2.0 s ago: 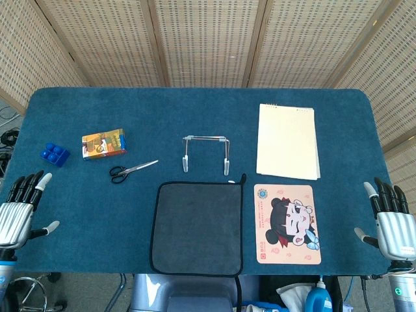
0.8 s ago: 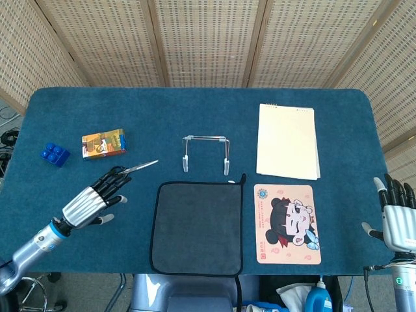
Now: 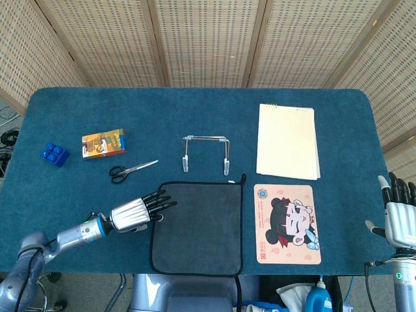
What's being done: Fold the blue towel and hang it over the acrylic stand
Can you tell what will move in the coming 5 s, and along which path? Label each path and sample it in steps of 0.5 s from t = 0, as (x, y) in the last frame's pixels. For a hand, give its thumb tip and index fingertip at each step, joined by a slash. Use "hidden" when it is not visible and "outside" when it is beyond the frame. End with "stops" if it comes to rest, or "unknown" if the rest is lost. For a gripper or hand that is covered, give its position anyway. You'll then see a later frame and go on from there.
blue and gray towel: (198, 229) (198, 229) (198, 229) (198, 229) (198, 229) (198, 229) (194, 228) (176, 223) (165, 222) (164, 221) (171, 221)
left robot hand: (146, 226)/(161, 220) (149, 226)/(162, 220) (153, 224)/(166, 218) (158, 224)/(170, 220) (161, 222)/(172, 220) (162, 222)/(168, 220) (156, 219)/(162, 218) (135, 214)/(142, 212) (123, 214)/(130, 212) (129, 215)/(136, 213) (156, 217)/(162, 215)

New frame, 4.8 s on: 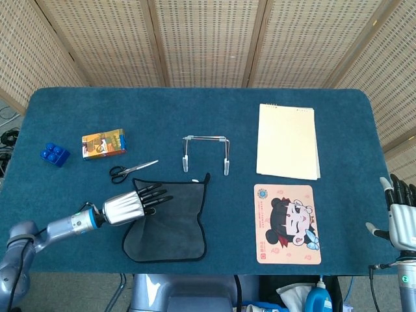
blue and gray towel: (168, 221) (175, 220) (179, 220) stops
left robot hand: (144, 215)/(150, 214) (174, 219)/(180, 218) (189, 221)/(196, 220) (194, 220)/(208, 214) (184, 217)/(214, 204) (157, 224)/(184, 211) (140, 237)/(158, 227) (148, 242)/(161, 235) (154, 241)/(163, 237) (172, 246)/(179, 243) (191, 252)/(198, 251)
right robot hand: (367, 224)/(381, 178) (371, 224)/(387, 178) stops

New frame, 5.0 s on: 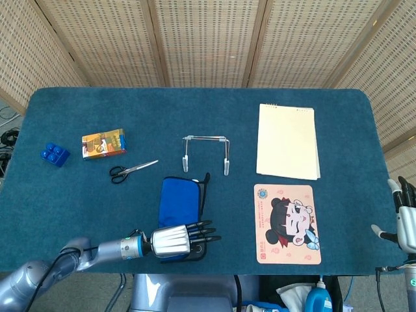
left robot hand: (191, 252)/(198, 251) (197, 253)/(217, 248) (194, 232)/(220, 209) (190, 216)/(213, 184) (161, 184)/(172, 160) (163, 185)/(171, 162) (165, 186)/(171, 166) (168, 189)/(172, 172) (167, 191)/(171, 175) (168, 190)/(170, 177) (168, 189)/(171, 178)

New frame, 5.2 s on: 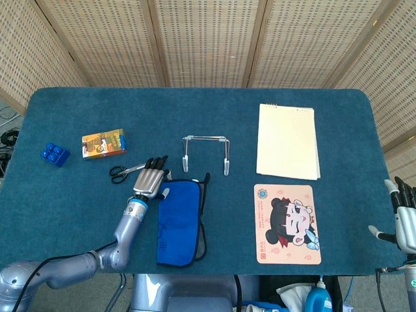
blue and gray towel: (181, 222) (181, 222) (182, 221) (183, 209) (187, 181) (191, 160) (199, 129) (216, 100) (216, 96) (223, 114) (211, 124)
left robot hand: (168, 189)/(170, 179) (168, 189)/(169, 181) (168, 184)/(170, 178) (172, 174)/(173, 166) (176, 156)/(178, 147) (178, 135)/(182, 126) (189, 104)/(193, 94) (199, 69)/(200, 59) (210, 71)/(211, 61) (209, 90)/(210, 81) (194, 107)/(196, 98)
right robot hand: (369, 226)/(385, 181) (369, 226)/(385, 181) (369, 226)/(386, 180) (370, 226)/(388, 180) (372, 226)/(391, 179) stops

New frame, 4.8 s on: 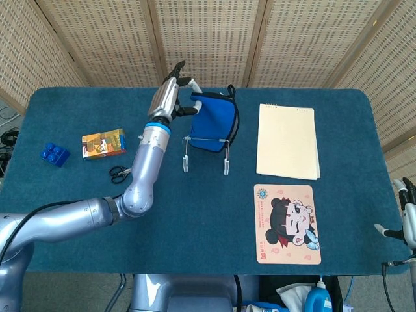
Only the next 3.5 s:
blue and gray towel: (214, 122) (206, 128) (204, 137) (202, 146) (198, 150) (200, 153) stops
left robot hand: (199, 101)/(200, 93) (188, 114)/(190, 106) (181, 132)/(184, 123) (175, 151)/(179, 143) (168, 157)/(171, 150) (173, 168)/(178, 118) (140, 163)/(138, 111) (63, 193)/(47, 142)
right robot hand: (376, 225)/(394, 180) (374, 225)/(392, 180) (374, 225)/(392, 180) (374, 225)/(392, 181) (374, 226)/(393, 181) (373, 226)/(391, 181) (372, 226)/(390, 180) (363, 226)/(380, 179)

